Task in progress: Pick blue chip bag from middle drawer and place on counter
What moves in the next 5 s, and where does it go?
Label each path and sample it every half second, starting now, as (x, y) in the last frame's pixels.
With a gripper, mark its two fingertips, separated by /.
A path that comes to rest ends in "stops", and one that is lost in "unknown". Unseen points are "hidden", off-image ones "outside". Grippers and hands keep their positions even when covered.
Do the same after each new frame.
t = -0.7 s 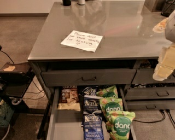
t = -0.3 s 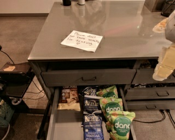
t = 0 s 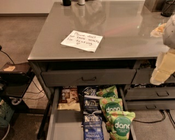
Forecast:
robot gripper: (151, 34)/(154, 83) (141, 49)/(142, 97) (133, 61)/(133, 107) (127, 70)/(126, 114) (120, 79)/(119, 121) (109, 86)/(110, 127) (102, 90)/(104, 129) (98, 93)/(99, 131) (95, 95)/(97, 132) (92, 97)/(95, 132) (91, 101)/(94, 129)

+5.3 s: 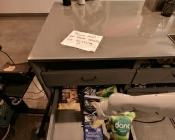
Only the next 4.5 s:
blue Kettle chip bag: (93, 127) (93, 127) (93, 127) (93, 127) (93, 128) (93, 129) (94, 130) (94, 129) (92, 124) (90, 120)
robot gripper: (92, 103)/(94, 127) (92, 105)/(94, 128) (92, 107)/(94, 129) (92, 109)/(93, 131) (92, 110)/(93, 132) (92, 112)/(93, 132) (92, 115)/(93, 129) (91, 119)/(92, 127) (90, 115)/(91, 123) (89, 111)/(89, 118)

